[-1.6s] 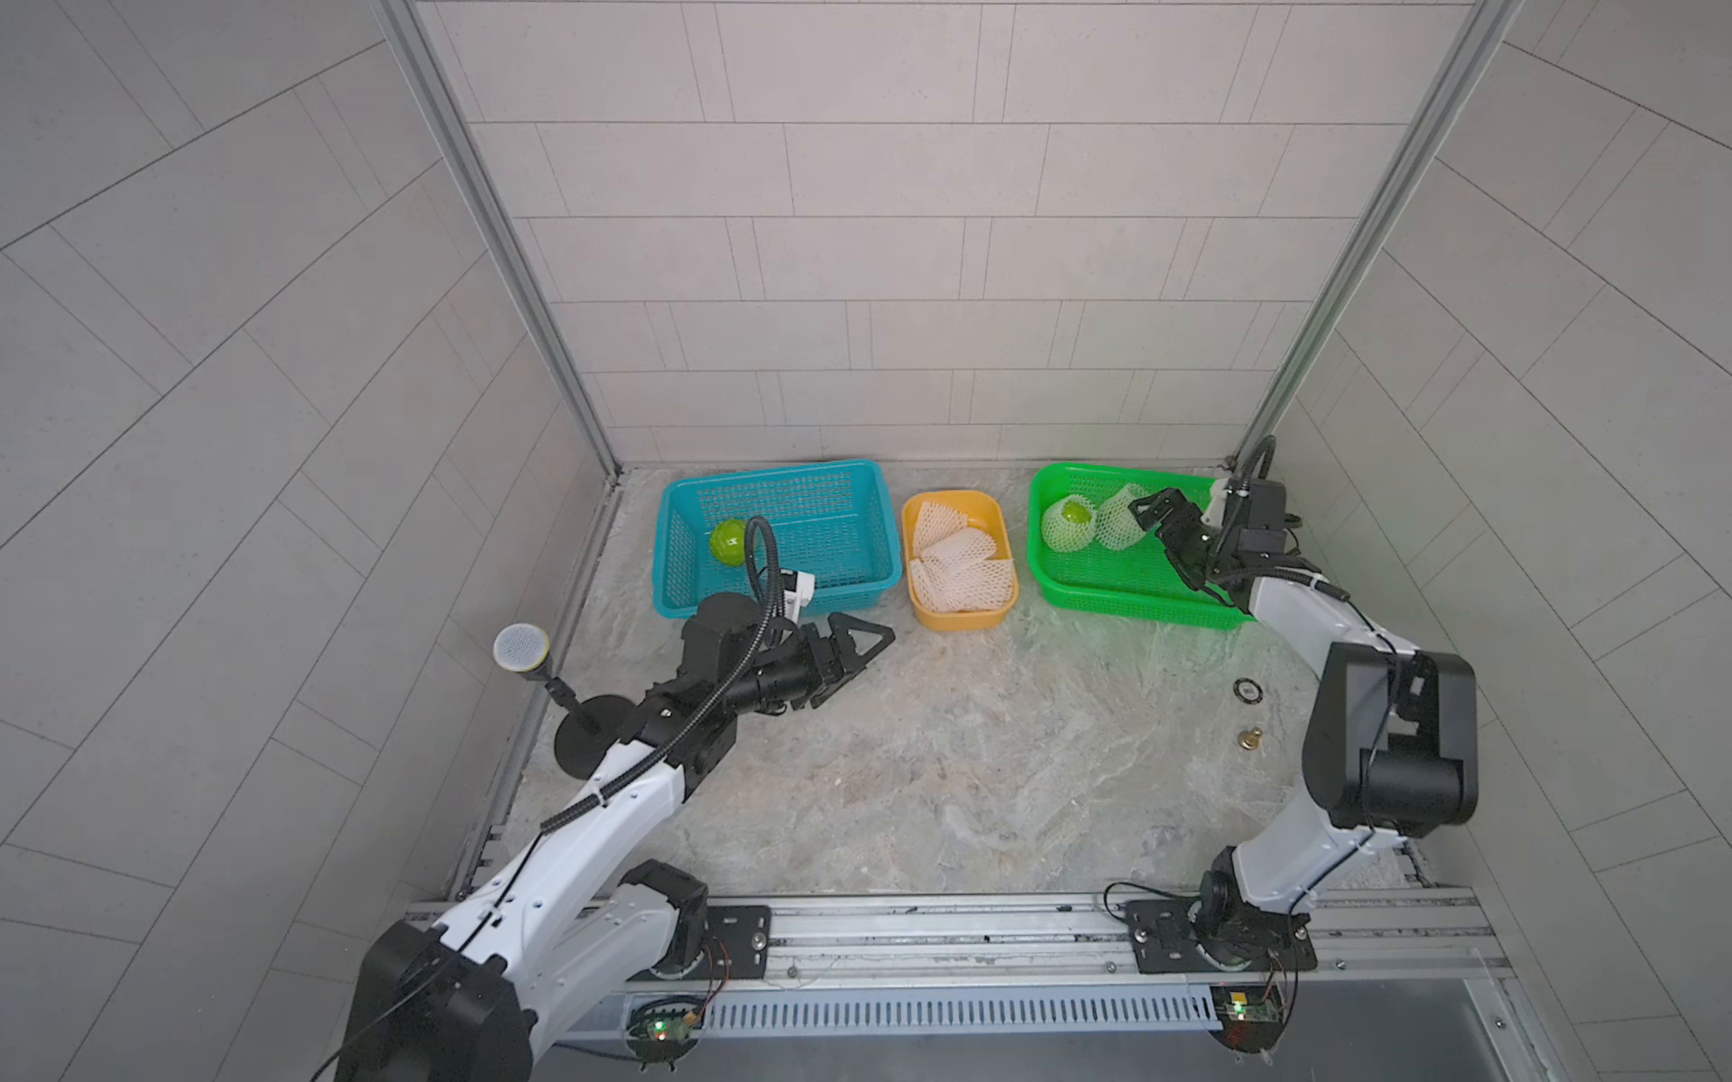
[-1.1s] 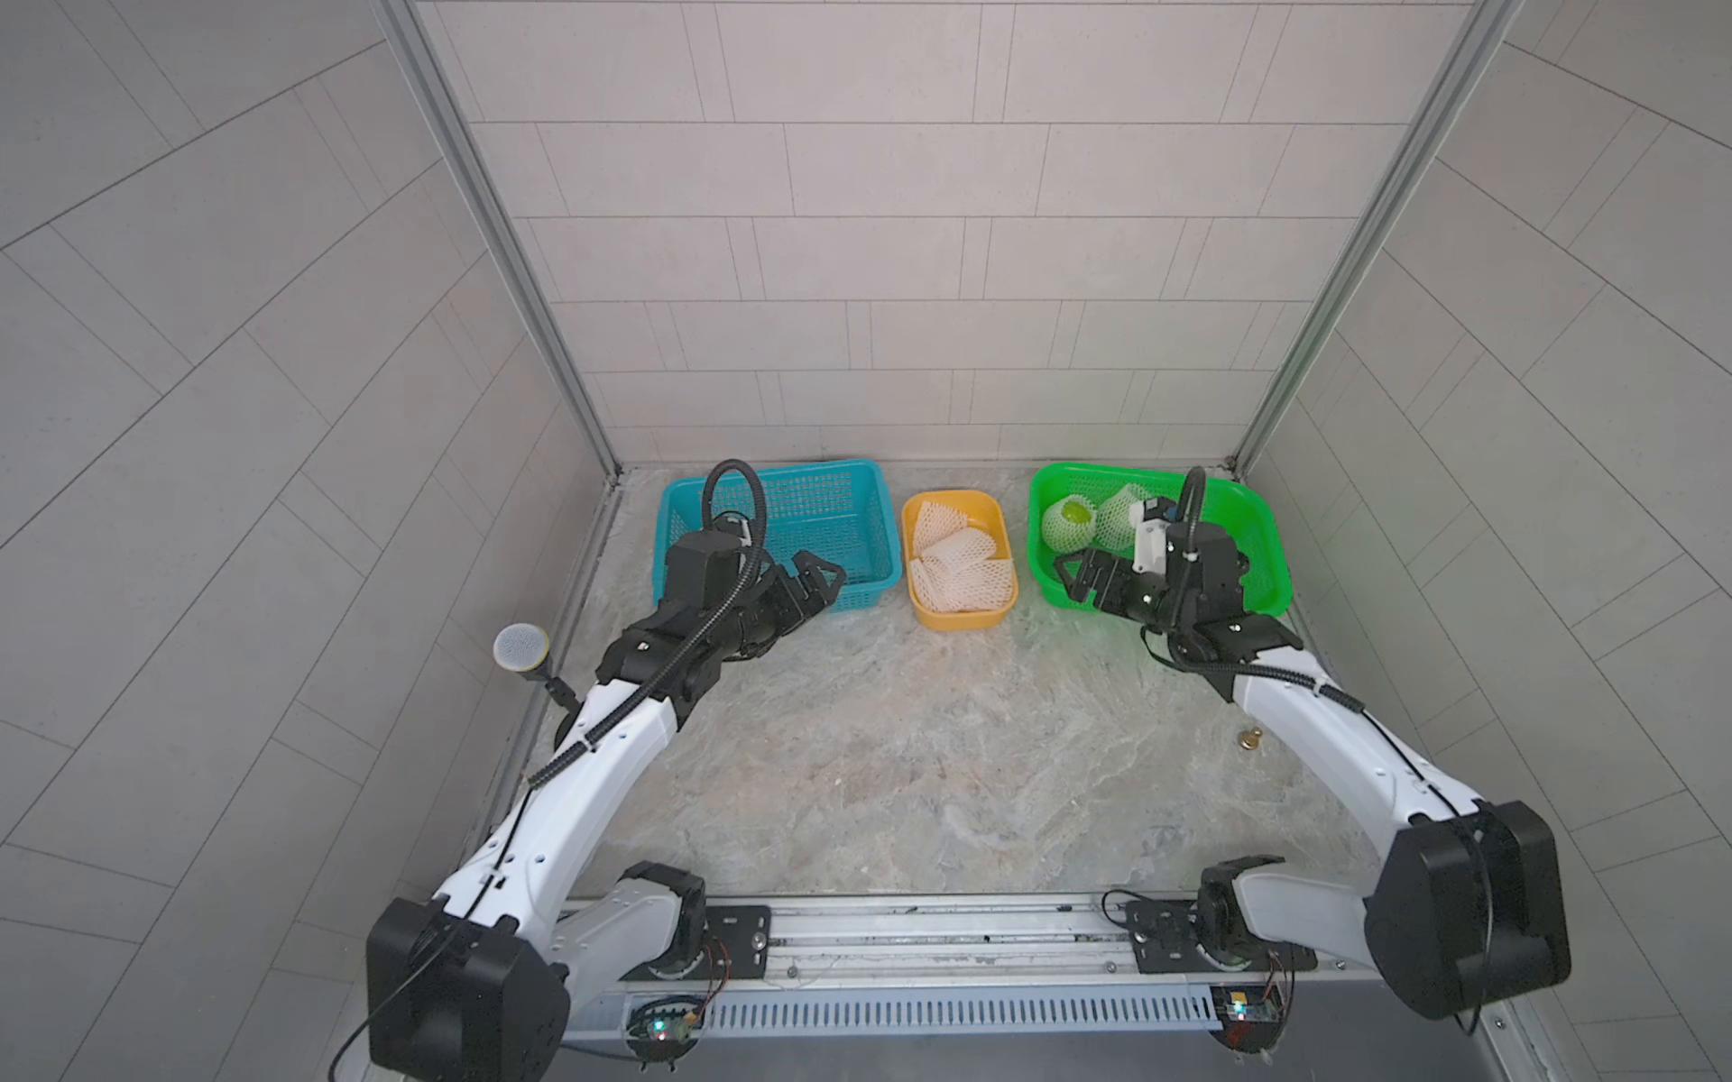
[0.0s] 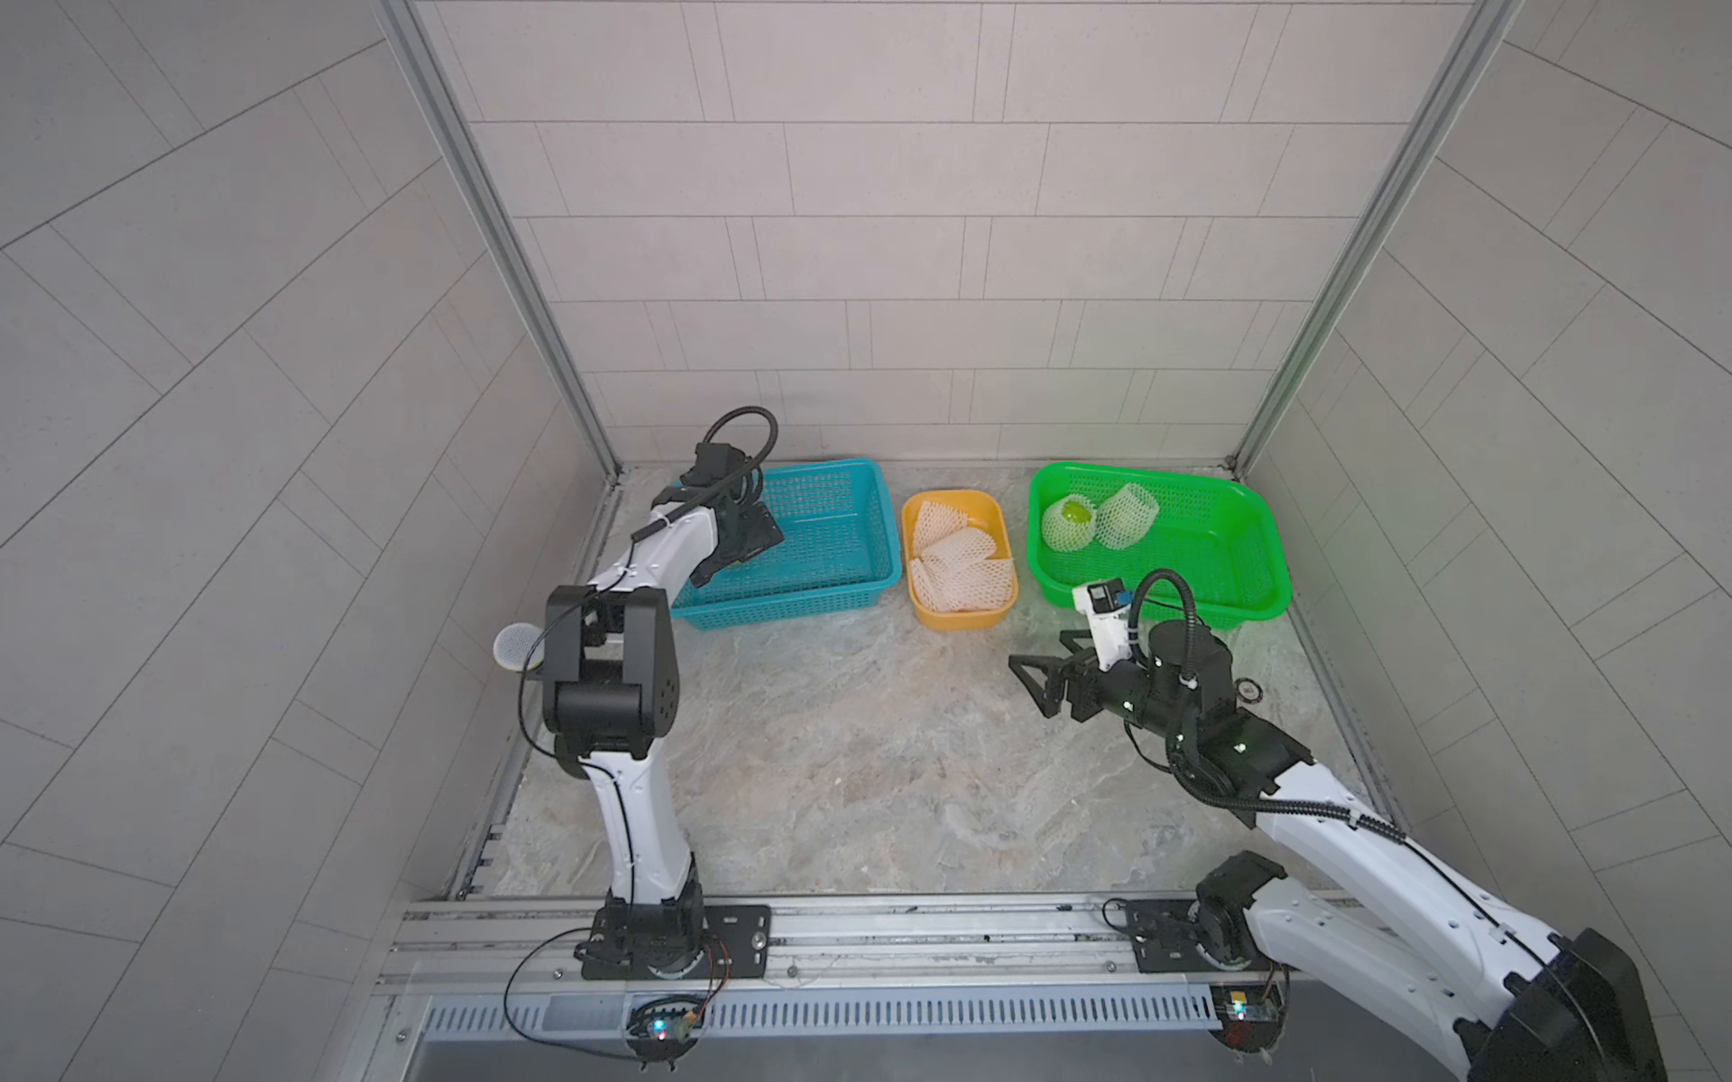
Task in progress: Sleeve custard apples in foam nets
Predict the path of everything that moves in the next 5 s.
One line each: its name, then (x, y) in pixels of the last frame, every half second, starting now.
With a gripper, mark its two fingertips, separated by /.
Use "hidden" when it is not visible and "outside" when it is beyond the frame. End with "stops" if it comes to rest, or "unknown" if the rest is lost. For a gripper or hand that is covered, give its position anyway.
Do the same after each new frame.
green custard apple: hidden hidden (731, 541) (758, 537) (793, 533) (831, 601) (870, 668) hidden hidden hidden hidden
left gripper: (782, 538)/(744, 522) (777, 538)/(739, 522) (772, 538)/(734, 522) (791, 531)/(760, 517) (815, 522)/(793, 511) (846, 603)/(834, 578) (878, 684)/(874, 644) (909, 733)/(911, 687) (925, 758)/(930, 699) (935, 771)/(942, 703) (910, 763)/(916, 701)
right gripper: (1009, 660)/(1058, 636) (1008, 664)/(1056, 638) (1007, 667)/(1053, 641) (1000, 666)/(1045, 636) (991, 663)/(1036, 630) (992, 682)/(1036, 645) (993, 701)/(1036, 660) (997, 711)/(1043, 669) (1003, 711)/(1049, 673) (1006, 711)/(1052, 674) (986, 672)/(1020, 637)

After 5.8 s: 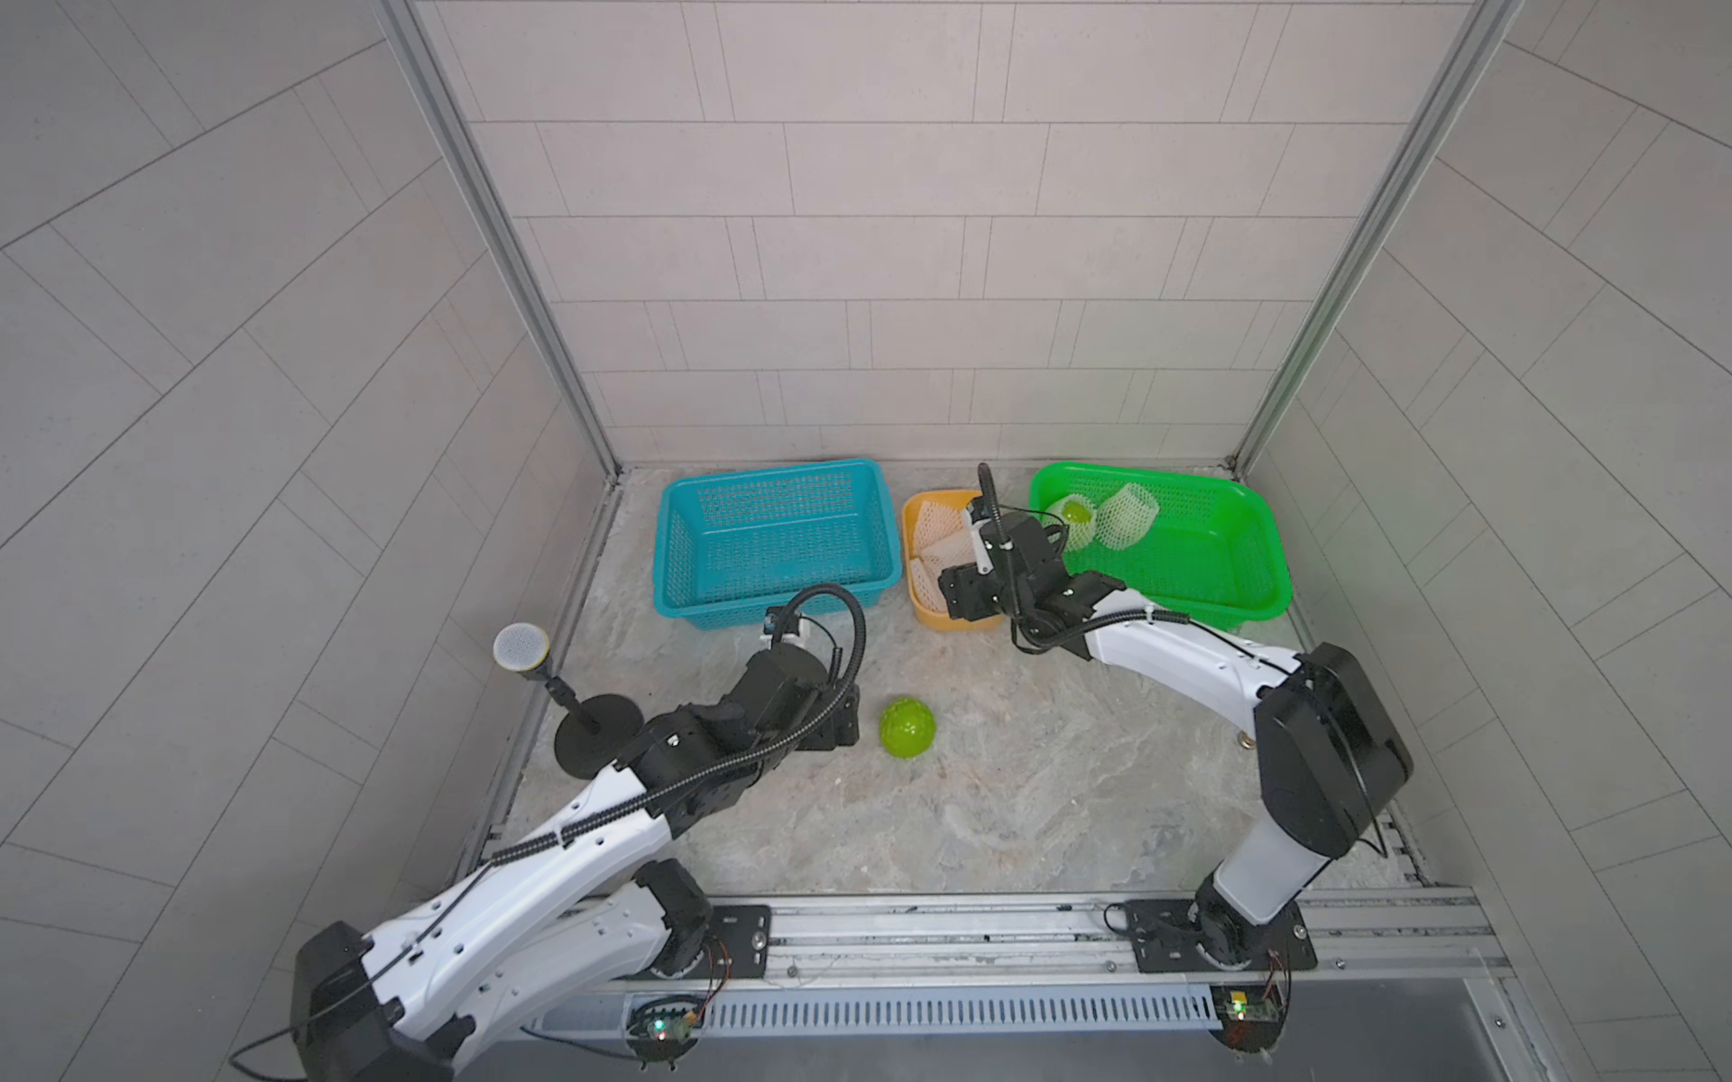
white foam net: (953, 552) hidden hidden (958, 549) (978, 545) (964, 594) (942, 657) (939, 657) (944, 655) (954, 646) (949, 619)
left gripper: (858, 741)/(861, 695) (847, 743)/(849, 697) (847, 742)/(849, 696) (854, 720)/(856, 676) (860, 643)/(851, 628) (876, 619)/(867, 612) (896, 611)/(888, 606) (909, 633)/(904, 628) (917, 644)/(915, 638) (921, 648)/(918, 643) (915, 622)/(911, 617)
right gripper: (944, 592)/(955, 565) (931, 581)/(942, 550) (935, 575)/(941, 557) (967, 556)/(970, 543) (1007, 547)/(1009, 538) (1000, 590)/(1004, 582) (982, 644)/(988, 636) (977, 641)/(982, 633) (985, 638)/(988, 628) (988, 629)/(991, 605) (987, 620)/(992, 598)

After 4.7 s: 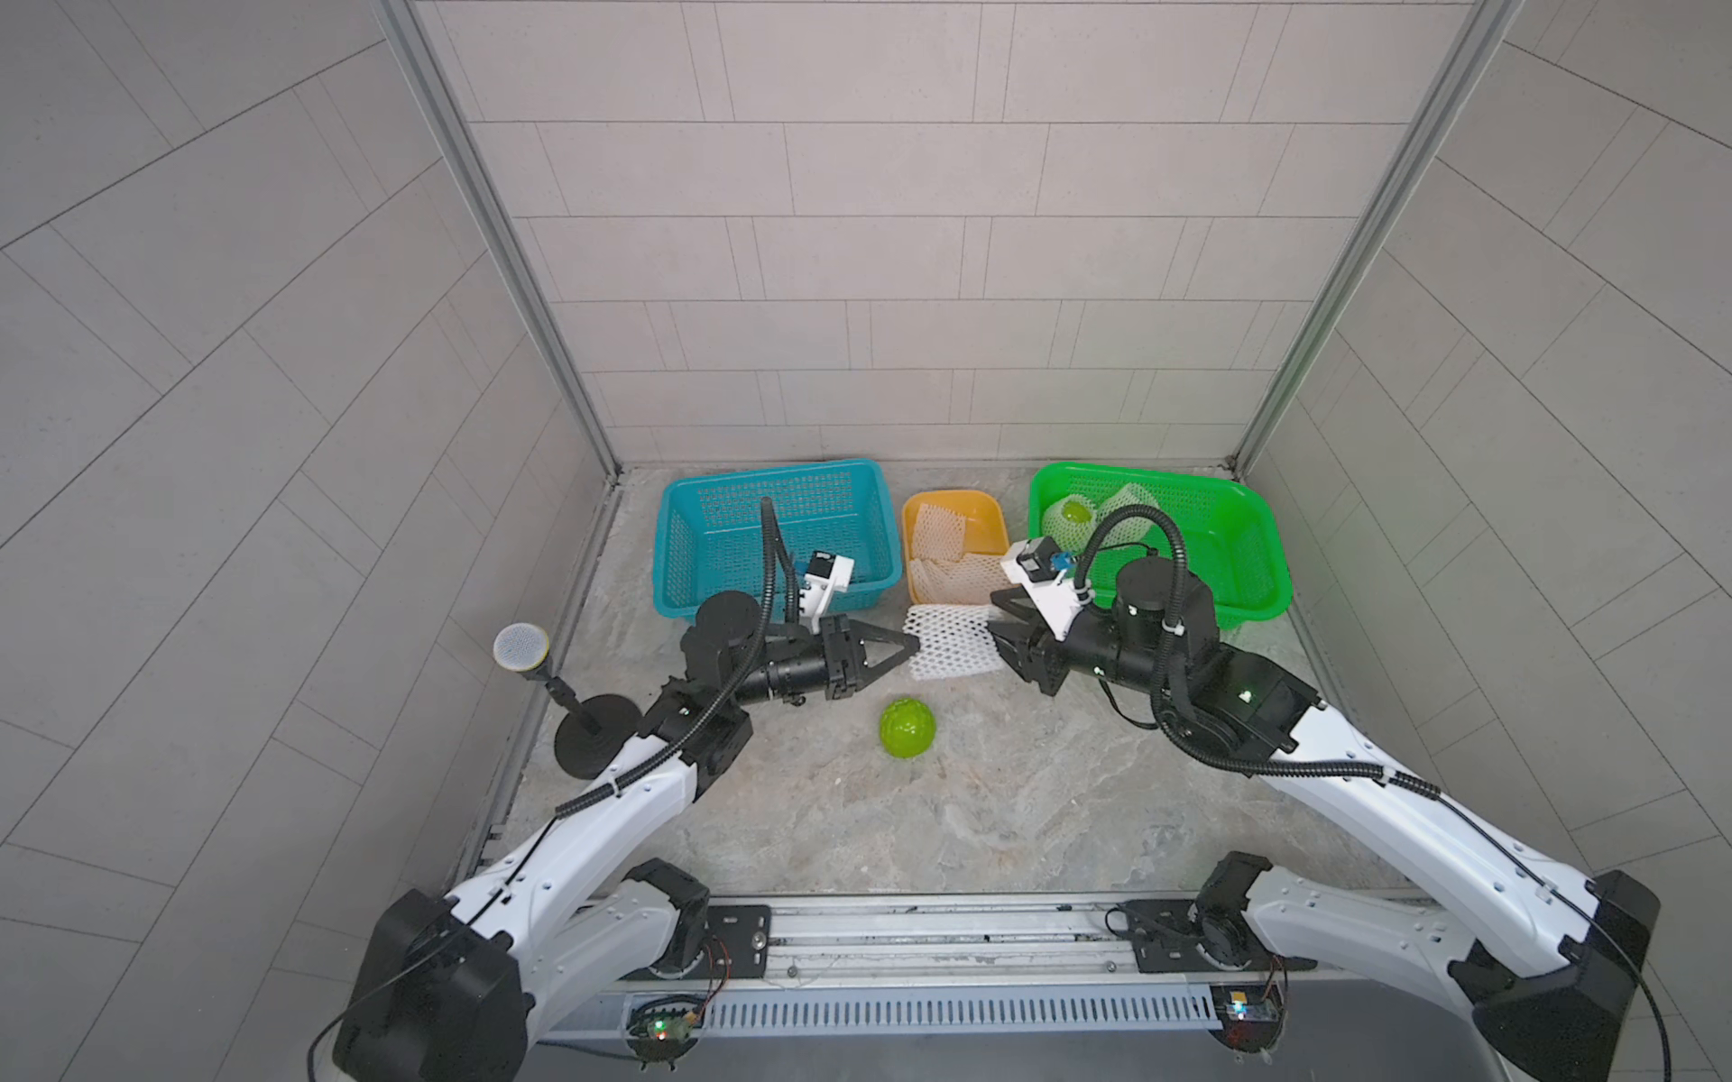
white foam net: (953, 641) (946, 604) (945, 575) (936, 568) (917, 570) (923, 568) (922, 592) (921, 617) (920, 641) (915, 671) (909, 701)
left gripper: (920, 644)/(917, 638) (912, 608)/(907, 603) (911, 586)/(906, 580) (912, 588)/(907, 582) (902, 593)/(897, 588) (899, 595)/(893, 590) (894, 617)/(889, 611) (889, 638)/(886, 633) (885, 660)/(882, 655) (881, 688)/(878, 683) (877, 717)/(874, 711)
right gripper: (988, 628)/(993, 595) (986, 616)/(992, 600) (977, 605)/(984, 599) (947, 597)/(954, 589) (927, 585)/(932, 578) (950, 568)/(955, 563) (951, 591)/(955, 585) (952, 613)/(955, 608) (953, 636)/(955, 630) (947, 665)/(950, 660) (942, 695)/(944, 690)

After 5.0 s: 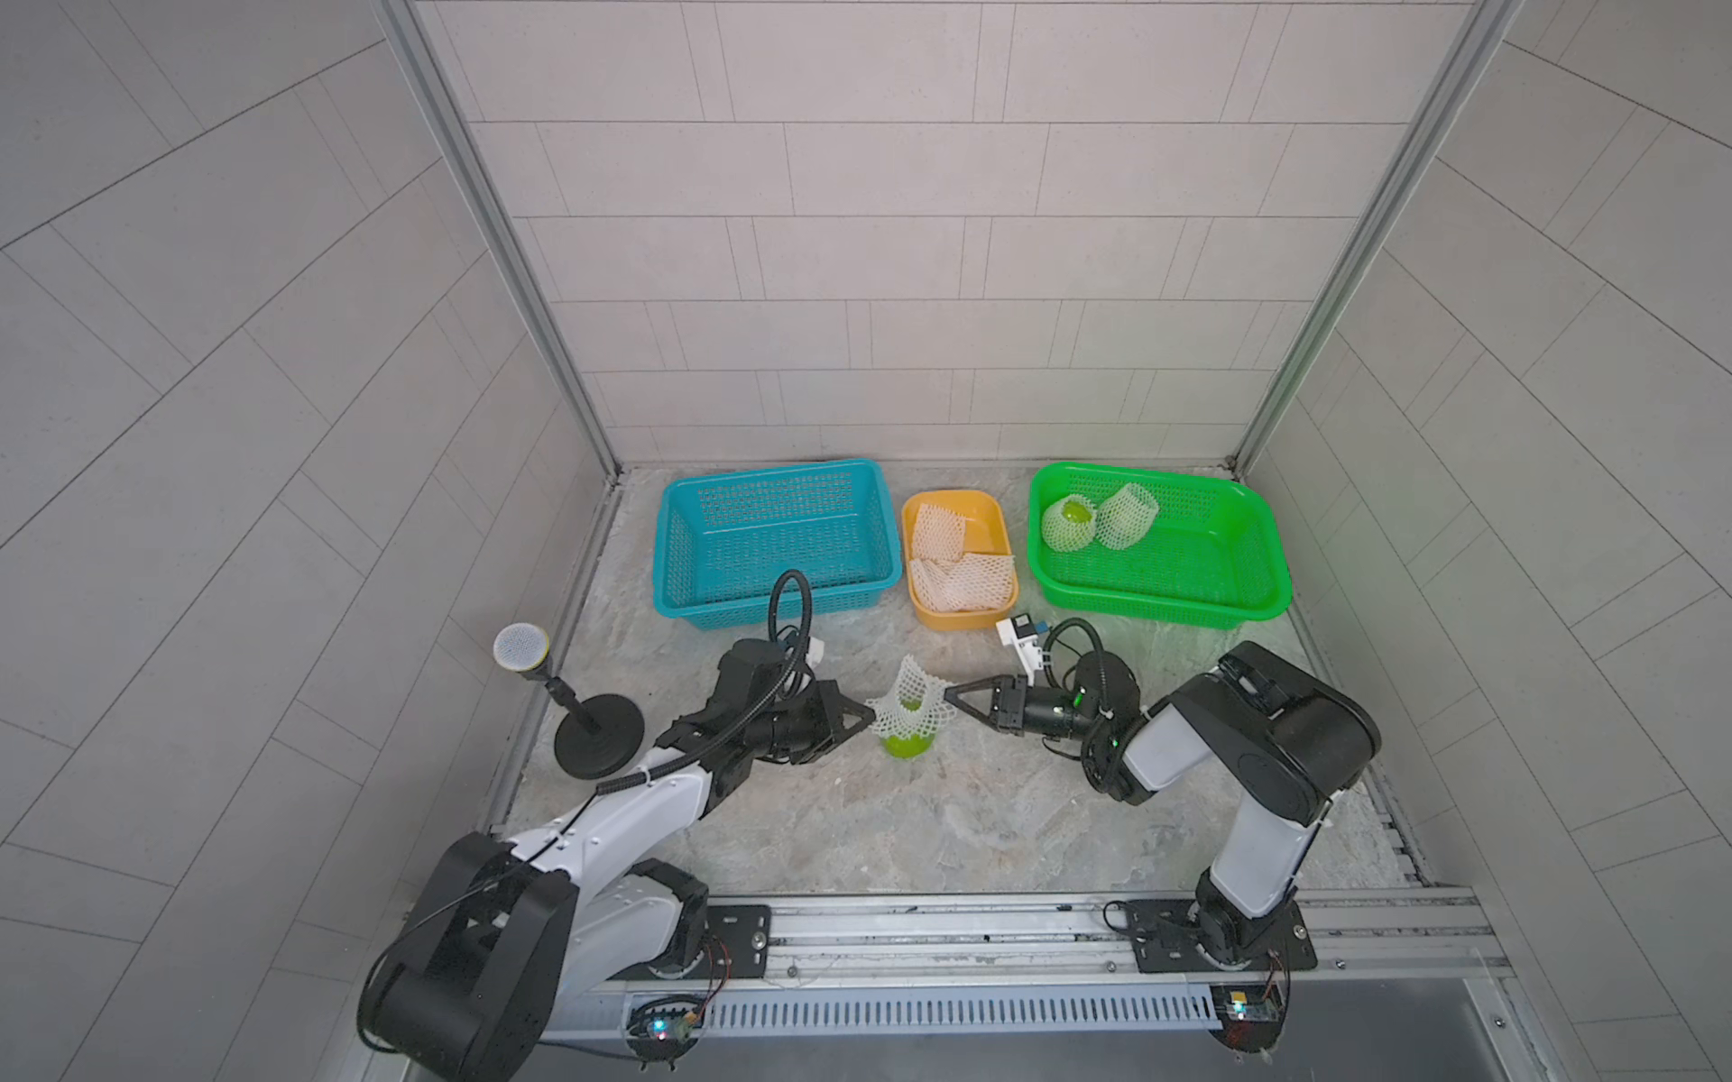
right gripper: (942, 695)/(944, 690) (941, 700)/(943, 694) (940, 696)/(943, 690) (942, 699)/(944, 693) (942, 711)/(944, 706) (942, 713)/(945, 707) (942, 720)/(948, 710) (942, 727)/(951, 713) (938, 737)/(948, 719) (941, 731)/(944, 716) (954, 718)/(956, 707)

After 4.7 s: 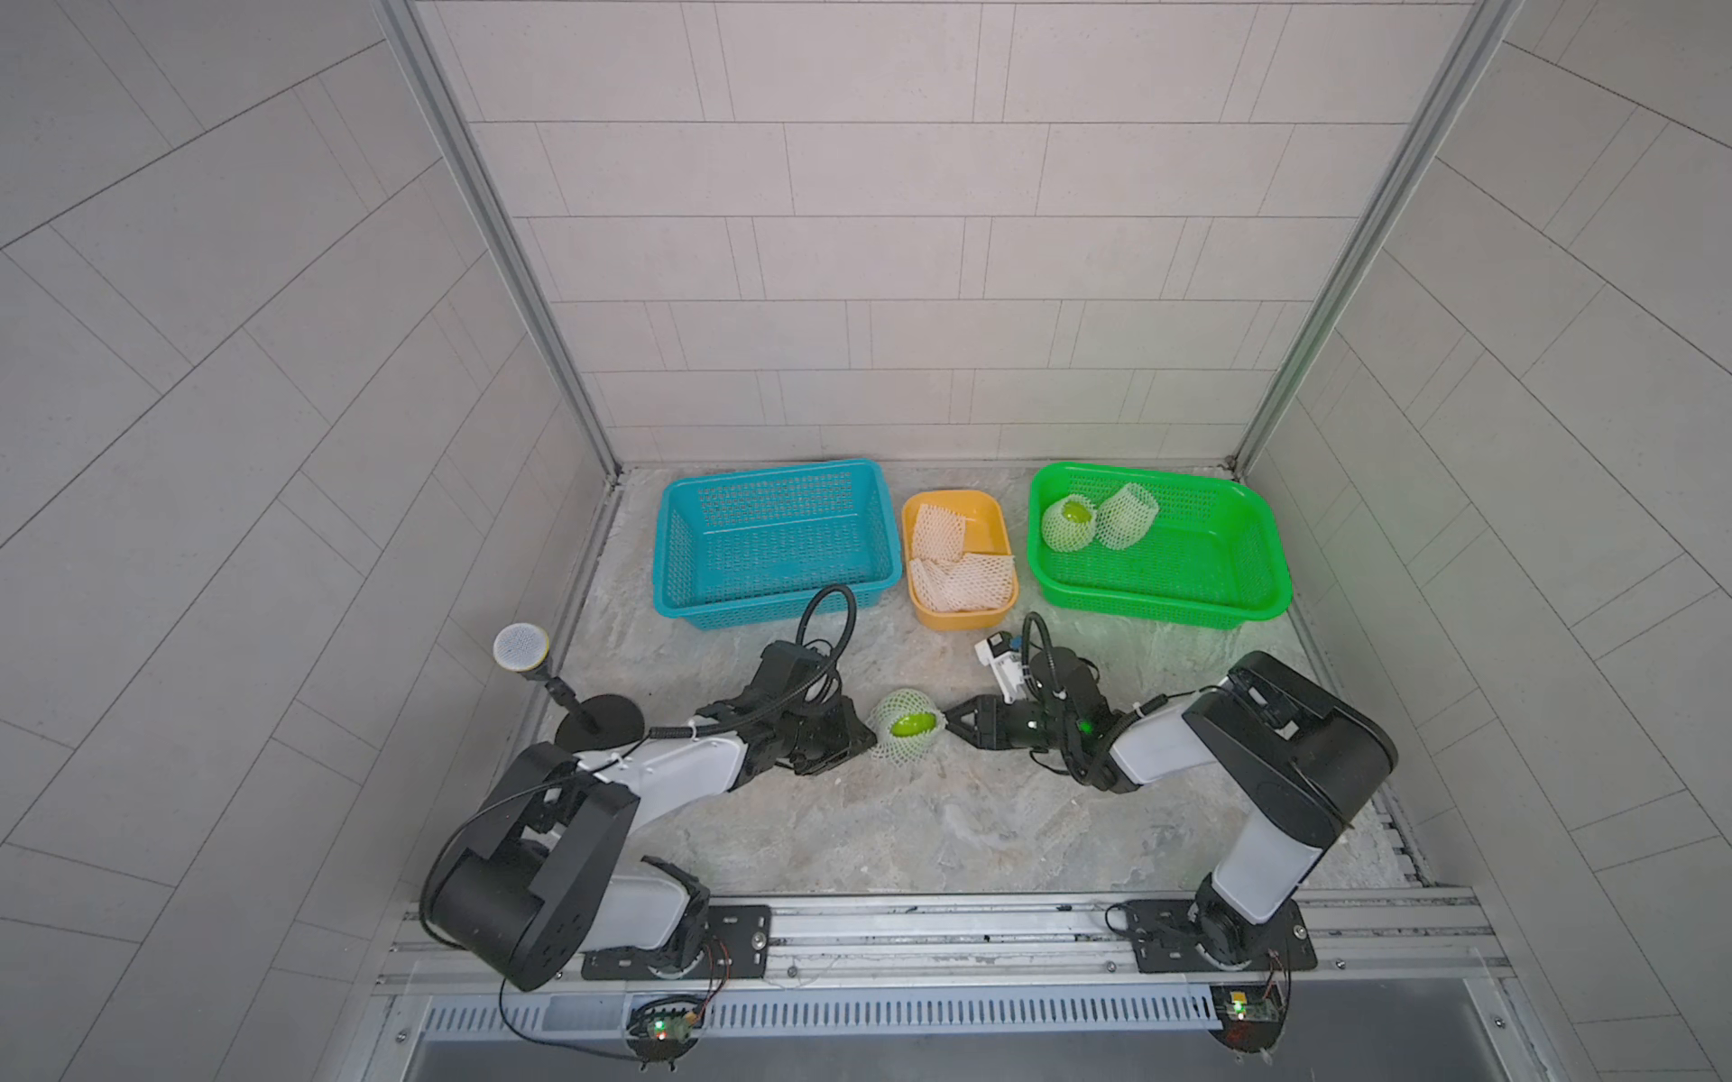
green custard apple: (909, 722) (915, 725) (915, 725) (912, 722) hidden hidden hidden (964, 717) (969, 717) hidden hidden
white foam net: (909, 722) (915, 725) (912, 725) (909, 722) hidden hidden hidden (964, 717) (969, 717) hidden hidden
right gripper: (944, 725)/(944, 711) (961, 714)/(964, 703) (942, 725)/(961, 701) (904, 747)/(920, 701) (896, 752)/(907, 701) (888, 749)/(901, 701) (890, 749)/(901, 701) (928, 755)/(941, 702) (947, 766)/(964, 709) (947, 752)/(966, 703) (953, 741)/(966, 695)

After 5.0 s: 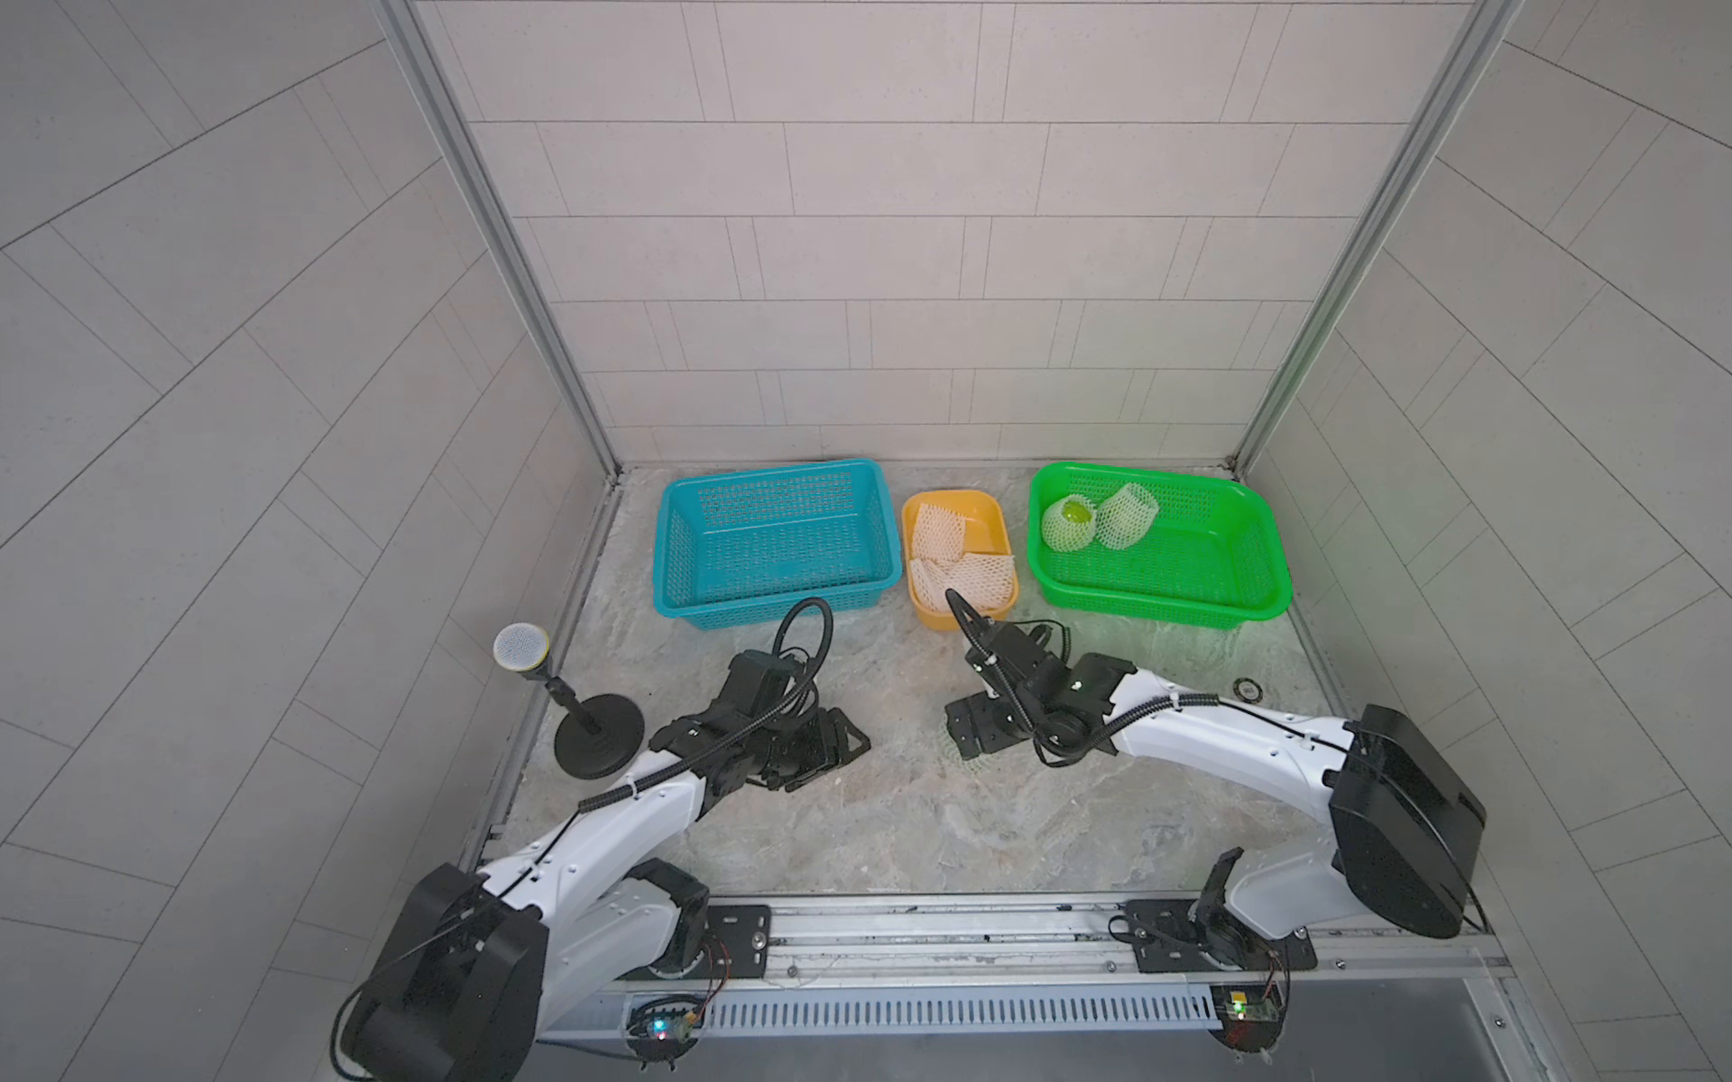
left gripper: (871, 747)/(869, 738) (871, 747)/(869, 738) (871, 747)/(869, 738) (871, 747)/(869, 738) (871, 747)/(869, 738) (871, 747)/(869, 738) (871, 747)/(869, 738) (871, 745)/(869, 737) (871, 738)/(869, 730) (878, 657)/(875, 649) (910, 650)/(907, 644)
right gripper: (953, 741)/(966, 695) (950, 741)/(964, 695) (938, 747)/(952, 699) (934, 753)/(947, 702) (934, 747)/(949, 697) (944, 748)/(957, 699) (943, 750)/(955, 700) (934, 745)/(946, 694) (934, 730)/(953, 682) (938, 708)/(975, 661) (935, 712)/(973, 664)

